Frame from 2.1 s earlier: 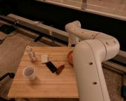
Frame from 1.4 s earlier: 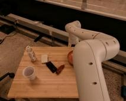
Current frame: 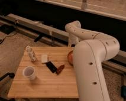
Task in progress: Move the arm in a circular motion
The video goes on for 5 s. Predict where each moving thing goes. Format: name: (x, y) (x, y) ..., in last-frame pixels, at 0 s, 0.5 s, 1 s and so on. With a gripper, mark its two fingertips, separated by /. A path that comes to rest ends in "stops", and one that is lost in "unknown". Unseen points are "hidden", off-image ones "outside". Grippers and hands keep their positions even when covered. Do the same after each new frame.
robot's right gripper: (69, 49)/(79, 49) (66, 47)/(76, 46) (56, 45)/(66, 43) (49, 51)/(58, 47) (44, 61)/(54, 54) (50, 69)/(60, 60) (58, 62)/(68, 56) (66, 55)/(76, 51) (64, 49)/(74, 47) (55, 48)/(64, 45) (46, 55)/(55, 50)

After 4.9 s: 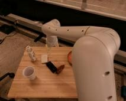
robot's right gripper: (47, 53)/(57, 48) (44, 62)/(54, 55) (53, 66)/(64, 59) (67, 64)/(78, 62) (77, 57)/(88, 57) (76, 50)/(87, 51) (66, 46)/(76, 45) (55, 49)/(65, 46) (49, 58)/(59, 53) (53, 69)/(62, 60) (57, 71)/(66, 63)

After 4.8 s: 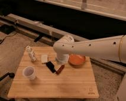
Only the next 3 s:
robot's right gripper: (56, 70)/(65, 62) (59, 71)/(69, 64) (70, 67)/(80, 62) (78, 58)/(89, 56) (80, 56)/(91, 55) (79, 56)/(90, 55) (78, 55)/(89, 55)

